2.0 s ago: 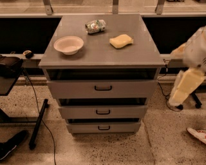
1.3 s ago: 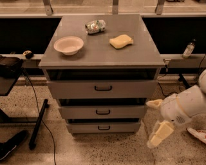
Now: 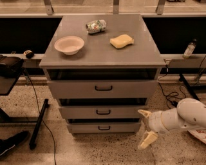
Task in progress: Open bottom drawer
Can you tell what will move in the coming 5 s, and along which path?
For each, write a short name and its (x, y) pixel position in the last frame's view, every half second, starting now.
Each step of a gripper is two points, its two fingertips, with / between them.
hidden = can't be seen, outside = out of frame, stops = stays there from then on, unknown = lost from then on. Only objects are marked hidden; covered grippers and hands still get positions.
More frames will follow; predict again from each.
robot gripper: (138, 111)/(140, 149) (136, 111)/(137, 147) (131, 111)/(134, 146) (125, 114)/(129, 147) (118, 120)/(125, 151) (114, 125)/(123, 154) (117, 122)/(125, 150) (122, 119)/(128, 145) (125, 119)/(131, 144) (126, 120)/(131, 144) (125, 121)/(128, 141)

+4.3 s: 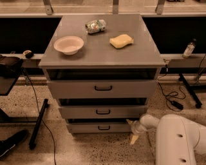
gray drawer with black handle: (104, 126) (104, 126) (104, 127) (104, 130) (104, 133) (104, 134) (104, 134) (104, 134) (104, 134) (104, 136) (104, 137)
robot gripper: (127, 120)/(131, 144) (125, 121)/(129, 143) (123, 122)/(125, 137) (122, 126)/(123, 138) (122, 130)/(124, 141) (122, 125)/(125, 145) (123, 122)/(127, 148) (123, 127)/(127, 150) (124, 135)/(128, 155) (124, 140)/(128, 157) (125, 142)/(129, 158)

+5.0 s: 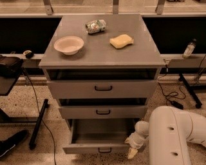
robot gripper: (125, 142)/(129, 158) (122, 142)/(130, 162) (122, 140)/(132, 164) (122, 136)/(131, 162) (123, 131)/(128, 152) (122, 133)/(124, 141) (119, 136)/(119, 139) (113, 136)/(114, 138) (107, 137)/(108, 139) (106, 141)/(107, 143) (108, 144)/(109, 146)

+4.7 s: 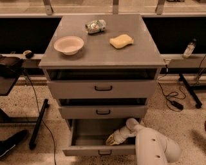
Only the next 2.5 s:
gray drawer with black handle: (104, 139) (104, 140) (105, 142) (105, 143) stops
robot gripper: (106, 142)/(107, 144) (109, 146)/(110, 147) (112, 149)/(113, 150) (113, 150)/(113, 152) (115, 149)/(116, 151) (118, 147)/(118, 149)

